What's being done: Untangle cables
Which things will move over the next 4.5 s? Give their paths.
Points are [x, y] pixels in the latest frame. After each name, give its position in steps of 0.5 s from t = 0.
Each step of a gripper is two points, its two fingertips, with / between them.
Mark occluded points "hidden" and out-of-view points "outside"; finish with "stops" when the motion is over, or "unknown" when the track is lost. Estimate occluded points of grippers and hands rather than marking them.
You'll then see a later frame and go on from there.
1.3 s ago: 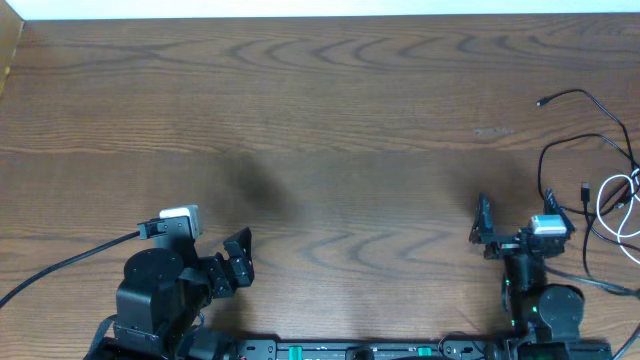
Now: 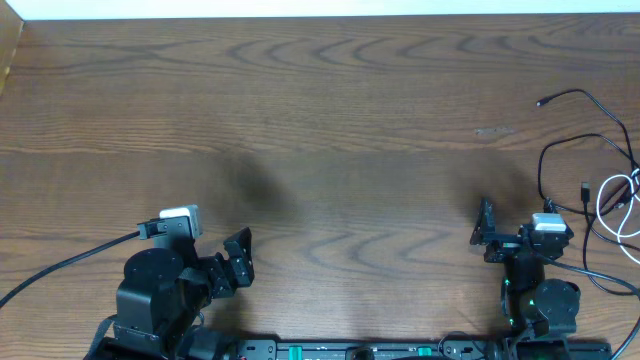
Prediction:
robot's left gripper: [196, 236]/[248, 231] [196, 236]/[248, 231] [196, 233]/[249, 232] [201, 202]/[251, 205] [193, 191]/[245, 196] [213, 198]/[263, 212] stops

